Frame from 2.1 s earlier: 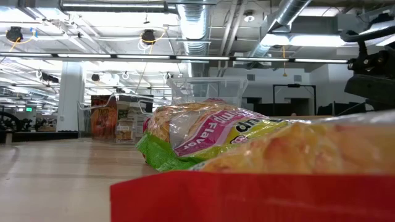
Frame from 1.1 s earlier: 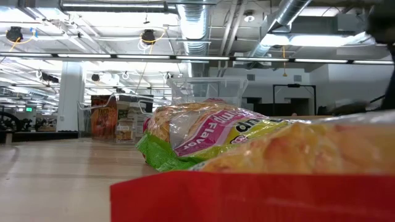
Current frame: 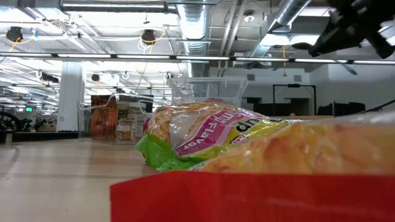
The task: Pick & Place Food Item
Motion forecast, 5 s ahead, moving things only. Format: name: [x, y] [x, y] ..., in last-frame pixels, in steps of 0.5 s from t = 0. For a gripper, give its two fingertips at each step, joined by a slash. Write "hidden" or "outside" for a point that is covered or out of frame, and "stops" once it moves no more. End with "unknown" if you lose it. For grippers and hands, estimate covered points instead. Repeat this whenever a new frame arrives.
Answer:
robot's right gripper: [310, 52]/[311, 53] [289, 70]/[289, 70] [281, 96]/[281, 96] [281, 113]/[281, 113] [289, 128]/[289, 128] [287, 129]/[287, 129] [288, 134]/[289, 134] [284, 137]/[287, 138] [281, 131]/[285, 133] [312, 132]/[316, 133] [302, 130]/[303, 130]

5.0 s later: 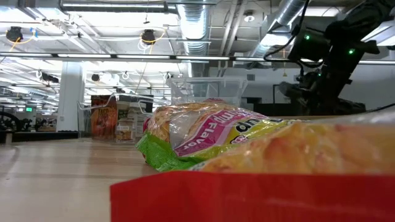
robot's right gripper: [302, 130]/[303, 130] [282, 132]/[282, 132] [281, 134]/[281, 134] [292, 131]/[292, 131] [288, 126]/[288, 126] [279, 120]/[279, 120] [280, 119]/[280, 119] [291, 110]/[291, 110] [309, 59]/[309, 59] [319, 38]/[319, 38] [318, 36]/[318, 37]

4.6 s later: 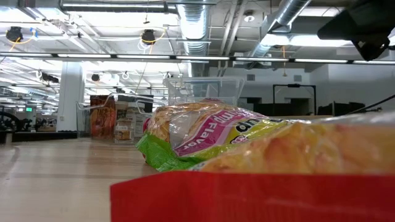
shrimp flavor ramen packet: [217, 137] [217, 137] [217, 137] [217, 137] [217, 137] [217, 137] [217, 137] [217, 137] [220, 137] [225, 137] [230, 137]
robot's left gripper: outside outside outside outside outside [246, 69]/[221, 51] [241, 86]/[214, 64] [261, 92]/[230, 80] [296, 21]/outside [283, 99]/[265, 121] [279, 87]/[266, 94]
robot's right gripper: [319, 38]/[319, 38] [318, 36]/[318, 36] [320, 28]/[317, 39] [322, 23]/[316, 40] [321, 23]/[316, 39] [322, 24]/[316, 40] [321, 24]/[316, 39] [322, 25]/[317, 40] [322, 25]/[317, 40] [327, 24]/[320, 40] [327, 24]/[320, 40]

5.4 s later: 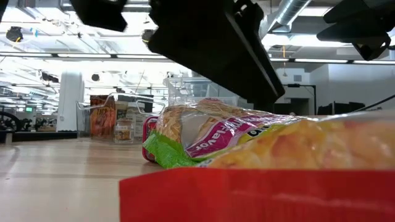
shrimp flavor ramen packet: [230, 137] [229, 137] [231, 139] [242, 141] [243, 141] [244, 141] [255, 126] [271, 73] [236, 23] [218, 15] [212, 36]
robot's left gripper: [277, 91]/[268, 98] [265, 108]/[257, 112] [258, 127]/[249, 132] [265, 123]/[264, 124] [278, 108]/[269, 111] [276, 130]/[269, 135] [281, 123]/[281, 123] [287, 58]/[287, 58] outside outside [212, 26]/[212, 26]
robot's right gripper: [327, 24]/[320, 40] [327, 24]/[320, 40] [327, 24]/[320, 40] [327, 24]/[320, 40] [327, 24]/[321, 40] [327, 24]/[321, 40] [329, 24]/[322, 41] [330, 24]/[322, 40] outside/[349, 23] outside/[365, 9] outside/[366, 8]

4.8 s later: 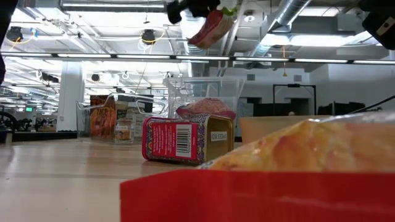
shrimp flavor ramen packet: [213, 28] [209, 49] [206, 71] [204, 87] [207, 96] [208, 104] [208, 108] stops
robot's left gripper: [213, 15]/[213, 15] [211, 38]/[211, 38] [209, 62]/[209, 62] [204, 73]/[204, 73] [205, 76]/[205, 76] [199, 77]/[209, 73] [219, 32]/[230, 29] outside outside outside [177, 27]/[164, 12]

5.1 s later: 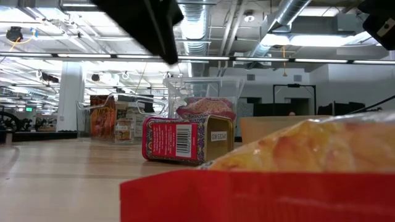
red and gold spice tin: [188, 139] [188, 139] [188, 139] [171, 140] [145, 137] [140, 136] [140, 136] [140, 136] [150, 136] [162, 137] [125, 137]
robot's left gripper: [175, 57]/[162, 48] [196, 52]/[194, 50] [201, 89]/[201, 89] [172, 125]/[172, 125] [144, 113]/[144, 113] [154, 94]/[154, 94] [163, 90]/[163, 90] [156, 111]/[156, 111] [159, 121]/[159, 121] [169, 132]/[169, 132] [133, 129]/[133, 129]

